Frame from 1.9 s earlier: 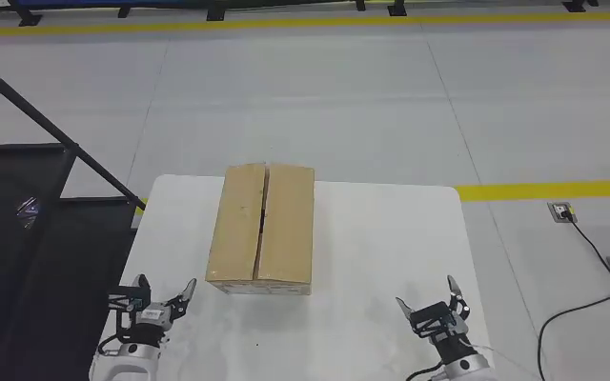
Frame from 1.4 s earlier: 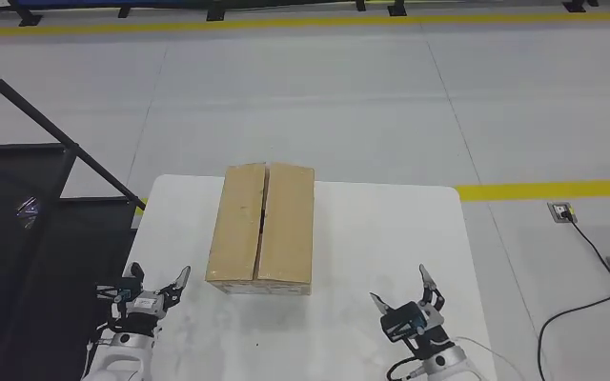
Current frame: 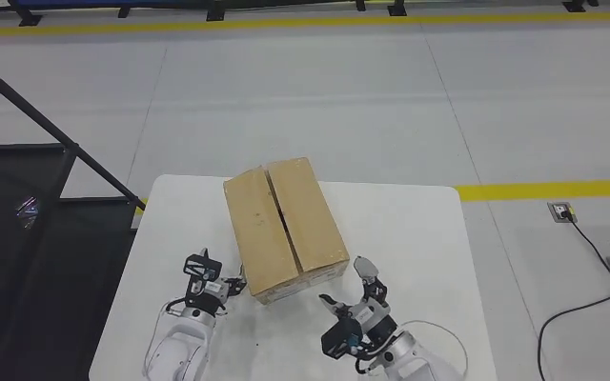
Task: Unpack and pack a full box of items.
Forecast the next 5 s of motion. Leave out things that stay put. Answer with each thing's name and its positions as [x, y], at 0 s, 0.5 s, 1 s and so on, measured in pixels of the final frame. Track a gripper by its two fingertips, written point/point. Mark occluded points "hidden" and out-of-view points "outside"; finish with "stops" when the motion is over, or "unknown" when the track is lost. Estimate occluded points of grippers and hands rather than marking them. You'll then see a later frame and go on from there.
brown cardboard box: [285, 230] [285, 230] [288, 232] [296, 238] [304, 244] [304, 244] [310, 241] [312, 241] [314, 240] [315, 238] [316, 235]
robot's left gripper: [202, 249]/[254, 266] [175, 257]/[230, 264] [168, 257]/[223, 262] [168, 256]/[223, 261] [201, 257]/[251, 279] [232, 261]/[277, 295] [264, 266]/[304, 309] [239, 258]/[285, 296] [161, 250]/[216, 265] [161, 248]/[217, 262] [148, 243]/[204, 251]
robot's right gripper: [319, 299]/[363, 256] [305, 275]/[338, 238] [314, 254]/[316, 251] [328, 254]/[329, 253] [347, 263]/[348, 260] [342, 312]/[391, 263] [351, 317]/[404, 268] [351, 309]/[407, 261] [323, 317]/[373, 268] [306, 323]/[354, 284] [318, 307]/[370, 279]

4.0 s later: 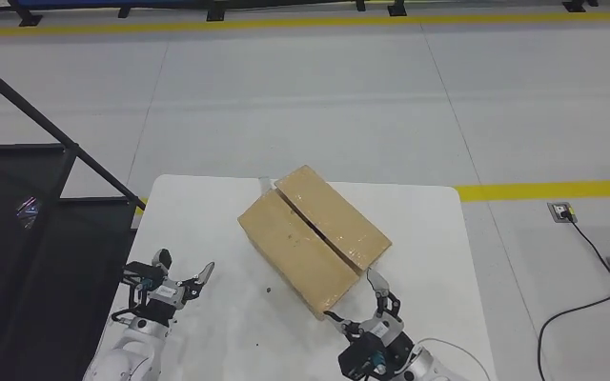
brown cardboard box: [314, 240] [315, 238] [316, 235] [319, 231] [321, 229] [321, 229] [323, 229] [327, 231] [329, 232] [330, 233] [324, 235]
clear packing tape strip: [265, 185] [265, 186] [264, 186] [264, 188] [264, 188] [264, 189] [265, 190] [265, 194] [264, 198] [263, 202] [257, 204]
robot's left gripper: [161, 250]/[216, 265] [161, 248]/[217, 262] [148, 243]/[204, 251] [149, 239]/[205, 247] [159, 227]/[213, 237] [190, 209]/[239, 226] [212, 207]/[259, 230] [219, 215]/[266, 241] [221, 221]/[268, 249] [217, 228]/[265, 256] [184, 233]/[236, 252]
robot's right gripper: [323, 317]/[373, 268] [306, 323]/[354, 284] [318, 307]/[370, 279] [343, 293]/[399, 266] [351, 286]/[412, 258] [373, 260]/[427, 241] [379, 254]/[415, 239] [387, 244]/[400, 236] [404, 226]/[412, 224] [381, 204]/[404, 212] [362, 197]/[384, 204]

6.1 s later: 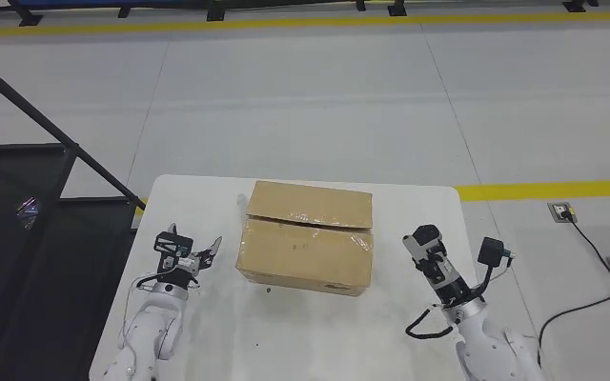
brown cardboard box: [307, 238] [307, 238] [307, 238] [307, 238] [307, 238] [307, 238] [307, 238] [307, 238] [307, 238] [305, 238] [303, 253]
clear packing tape strip: [242, 209] [242, 209] [242, 209] [228, 216] [216, 229] [217, 241] stops
robot's left gripper: [169, 225]/[224, 239] [197, 205]/[244, 226] [206, 198]/[252, 220] [186, 196]/[239, 207] [160, 224]/[217, 228] [166, 242]/[219, 249] [157, 250]/[215, 258] [137, 271]/[205, 281] [123, 266]/[191, 269] [127, 262]/[195, 266] [166, 256]/[225, 288]
robot's right gripper: [405, 239]/[422, 228] [432, 269]/[451, 254] [435, 273]/[453, 259] [429, 278]/[450, 263] [416, 271]/[437, 253] [410, 268]/[431, 249] [398, 274]/[420, 251] [377, 262]/[399, 247] [362, 246]/[374, 236] [376, 280]/[360, 256] [355, 363]/[354, 316]

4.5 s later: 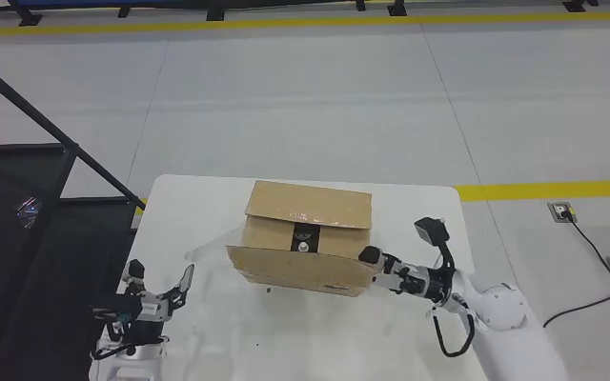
brown cardboard box: [305, 238] [303, 253] [303, 253] [303, 253] [303, 251] [303, 249] [303, 249] [298, 253] [298, 249] [302, 248] [309, 248]
robot's left gripper: [127, 262]/[195, 266] [166, 256]/[225, 288] [194, 264]/[245, 302] [194, 261]/[246, 294] [194, 261]/[247, 295] [188, 264]/[242, 296] [180, 266]/[234, 296] [155, 260]/[214, 279] [169, 243]/[224, 258] [191, 239]/[244, 257] [198, 245]/[251, 266]
robot's right gripper: [376, 280]/[360, 256] [355, 363]/[354, 316] [368, 285]/[355, 268] [348, 252]/[344, 257] [341, 201]/[339, 221] [332, 153]/[353, 171] [325, 151]/[353, 170] [321, 157]/[346, 179] [300, 181]/[315, 195] [292, 203]/[311, 213] [281, 219]/[303, 231]

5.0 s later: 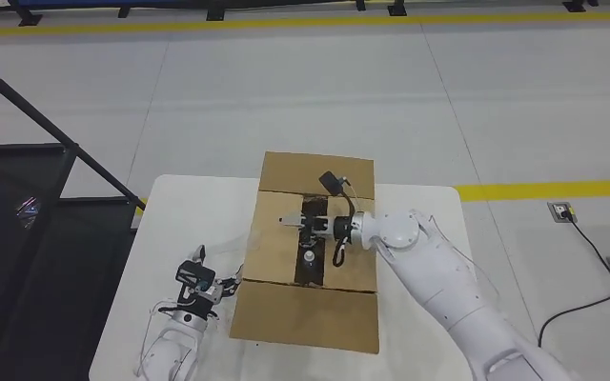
clear packing tape strip: [221, 247] [221, 247] [215, 248] [201, 251] [198, 254] [194, 256] [196, 255] stops
robot's left gripper: [198, 245]/[251, 266] [174, 248]/[231, 263] [128, 263]/[192, 273] [110, 273]/[175, 278] [107, 279]/[171, 282] [106, 277]/[171, 282] [122, 254]/[195, 280] [222, 239]/[280, 286] [232, 242]/[287, 286] [297, 248]/[339, 271] [321, 252]/[354, 256]
robot's right gripper: [281, 219]/[303, 231] [275, 210]/[291, 224] [229, 212]/[253, 215] [202, 218]/[233, 217] [185, 236]/[223, 231] [184, 233]/[221, 228] [250, 205]/[263, 194] [356, 237]/[352, 204] [367, 238]/[365, 205] [441, 252]/[429, 206] [460, 256]/[447, 215]

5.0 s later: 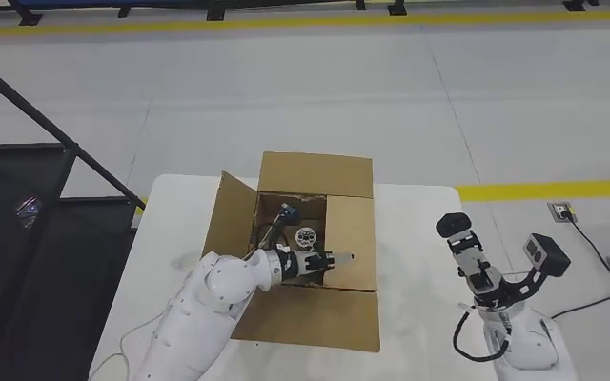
robot's left gripper: [321, 252]/[354, 256] [327, 248]/[357, 253] [349, 238]/[378, 251] [384, 244]/[423, 261] [391, 250]/[436, 264] [373, 223]/[417, 239] [251, 203]/[271, 213] [169, 222]/[172, 227] [173, 224]/[175, 227] stops
robot's right gripper: [460, 256]/[447, 215] [452, 253]/[442, 212] [470, 252]/[456, 208] [549, 265]/[526, 218] [545, 262]/[524, 218] [512, 234]/[517, 192] [349, 233]/[385, 185] [300, 248]/[334, 202] [307, 255]/[342, 209] [323, 256]/[351, 211] [322, 253]/[348, 215]

